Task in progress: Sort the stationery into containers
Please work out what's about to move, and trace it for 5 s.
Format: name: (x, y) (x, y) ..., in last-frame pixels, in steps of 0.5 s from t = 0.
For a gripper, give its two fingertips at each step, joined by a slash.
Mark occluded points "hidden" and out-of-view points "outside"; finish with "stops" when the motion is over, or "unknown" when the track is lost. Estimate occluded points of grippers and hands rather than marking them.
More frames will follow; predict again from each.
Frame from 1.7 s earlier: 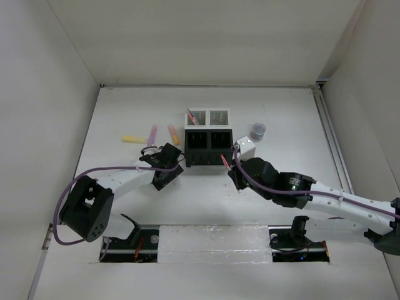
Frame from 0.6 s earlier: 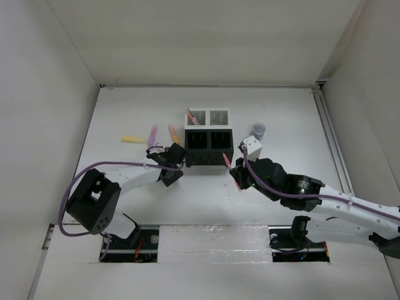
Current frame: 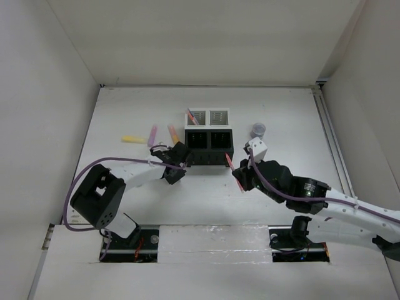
pink pen: (235, 172) (233, 174) (214, 178) (195, 183) (183, 186) (179, 182) (178, 178) (179, 177) (179, 173) (178, 171) (177, 168)
small clear pen cap: hidden hidden hidden hidden (162, 149) (166, 150) (167, 150) (168, 150) (169, 150) (170, 149) (171, 147)
robot's left gripper: (176, 180)/(178, 178) (178, 180)/(179, 179) (172, 174)/(173, 173) (160, 150)/(161, 149) (161, 149)/(162, 149) (164, 151)/(166, 150) (167, 151)/(168, 151) (167, 151)/(168, 151) (169, 151)/(170, 151) (171, 150)/(172, 150) (172, 148)/(173, 148)
robot's right gripper: (233, 171)/(234, 170) (233, 171)/(234, 170) (213, 178)/(213, 177) (191, 182)/(191, 181) (178, 186)/(179, 185) (177, 181)/(177, 180) (176, 176)/(177, 175) (177, 175)/(177, 174) (177, 170)/(177, 169) (176, 167)/(176, 167) (178, 164)/(178, 164)

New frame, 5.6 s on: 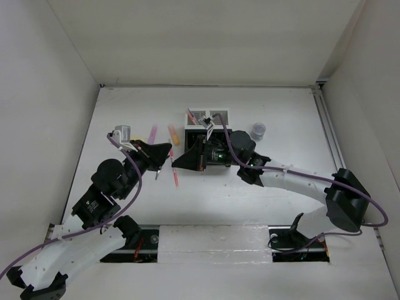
pink pen: (174, 165) (172, 161) (173, 158) (169, 155) (165, 154) (169, 140) (184, 118) (198, 107) (197, 111) (195, 115) (194, 116)
small clear pen cap: (170, 143) (168, 139) (168, 136) (165, 134) (159, 134) (164, 123) (181, 105) (195, 97) (194, 102) (193, 108) (193, 111)
robot's left gripper: (170, 145)/(171, 145) (169, 142)/(170, 141) (169, 139)/(170, 139) (167, 138)/(168, 138) (159, 150)/(172, 148) (146, 146)/(162, 143) (127, 158)/(148, 151) (128, 159)/(150, 153) stops
robot's right gripper: (172, 161)/(172, 161) (171, 157)/(171, 157) (172, 154)/(172, 154) (169, 154)/(169, 154) (164, 159)/(164, 158) (161, 149)/(161, 148) (192, 101)/(192, 100) (198, 105)/(198, 104) (194, 107)/(195, 107) (193, 112)/(195, 111) (192, 116)/(196, 112)

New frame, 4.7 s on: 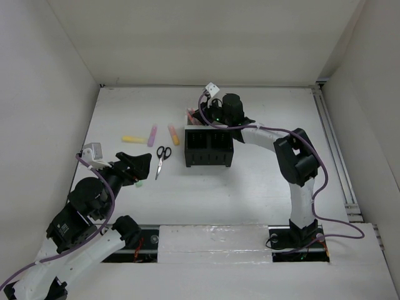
robot's left gripper: (129, 159)/(150, 154) (130, 159)/(151, 154) (125, 160)/(146, 151) (141, 158)/(165, 149) (143, 155)/(167, 148) (144, 155)/(169, 148) stops
robot's right gripper: (192, 114)/(195, 112) (190, 119)/(197, 112) (195, 95)/(214, 83) (254, 115)/(275, 118) (247, 123)/(266, 125) (249, 123)/(267, 124) (252, 124)/(272, 126) (255, 123)/(274, 125) (254, 125)/(271, 127) (256, 124)/(269, 125) (255, 124)/(268, 125)

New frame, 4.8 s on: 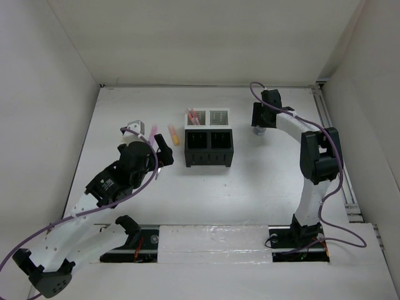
clear jar of paper clips: (259, 127) (259, 127) (259, 127) (259, 127) (259, 126) (257, 122) (256, 111) (229, 114) (219, 116) stops
robot's right gripper: (255, 124)/(267, 125) (255, 124)/(268, 125) (254, 131)/(269, 131) (253, 131)/(268, 131) (253, 129)/(267, 129) (254, 129)/(266, 129) (250, 113)/(264, 112) (221, 110)/(234, 106) (212, 116)/(224, 112) stops

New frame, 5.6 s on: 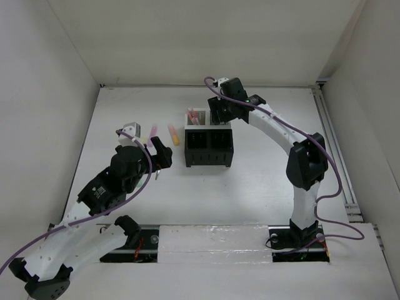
robot's left gripper: (147, 155)/(170, 151) (146, 155)/(170, 151) (146, 155)/(170, 151) (146, 155)/(170, 150) (143, 155)/(167, 148) (118, 148)/(138, 135) (134, 144)/(153, 136) (143, 153)/(159, 147) (144, 156)/(158, 151) (144, 157)/(158, 153) (145, 157)/(152, 154)
robot's right gripper: (214, 120)/(226, 116) (214, 120)/(226, 116) (212, 120)/(230, 114) (211, 109)/(231, 101) (216, 128)/(239, 117) (224, 134)/(247, 123) (221, 140)/(241, 128) (217, 141)/(236, 129) stops

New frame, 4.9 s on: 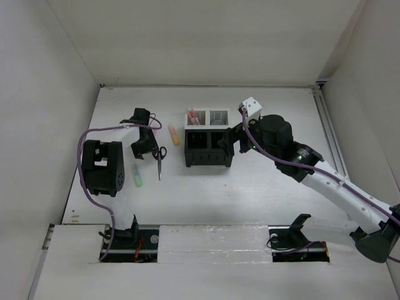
black-handled scissors: (159, 161) (159, 162) (159, 164) (157, 158) (156, 141) (160, 139) (164, 142) (165, 140) (182, 130) (220, 112) (229, 124)
robot's left gripper: (144, 157)/(154, 154) (148, 156)/(149, 155) (152, 157)/(153, 157) (150, 153)/(151, 153) (145, 134)/(146, 134) (150, 128)/(151, 128) (156, 131)/(157, 131) (156, 130)/(157, 130) (138, 130)/(161, 125) (133, 131)/(157, 125) (134, 132)/(158, 126)
robot's right gripper: (218, 141)/(238, 128) (220, 140)/(239, 127) (220, 140)/(239, 127) (217, 140)/(235, 127) (209, 140)/(224, 125) (181, 147)/(191, 132) (158, 136)/(167, 124) (158, 133)/(162, 129) (163, 130)/(165, 128) (220, 106)/(221, 104) (224, 117)/(225, 116)

